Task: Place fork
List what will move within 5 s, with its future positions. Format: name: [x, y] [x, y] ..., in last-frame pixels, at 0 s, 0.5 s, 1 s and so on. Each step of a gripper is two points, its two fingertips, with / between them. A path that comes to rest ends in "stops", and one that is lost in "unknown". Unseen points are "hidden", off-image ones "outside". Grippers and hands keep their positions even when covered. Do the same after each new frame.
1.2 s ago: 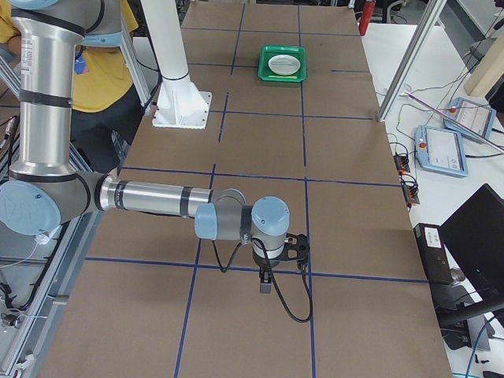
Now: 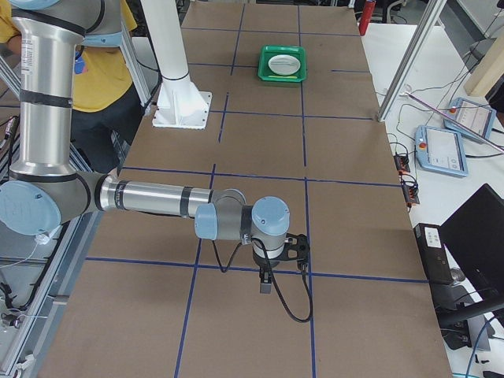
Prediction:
pale plastic fork: [283, 65] [283, 65] [283, 65] [283, 65] [283, 65] [283, 65] [284, 62] [286, 52] stops
right gripper: outside [287, 30]/[287, 28] [285, 47]/[285, 44] [284, 61]/[284, 59] [282, 66]/[282, 63] [282, 66]/[282, 64] [283, 62]/[283, 61] [285, 53]/[285, 51] [282, 48]/[282, 46] stops

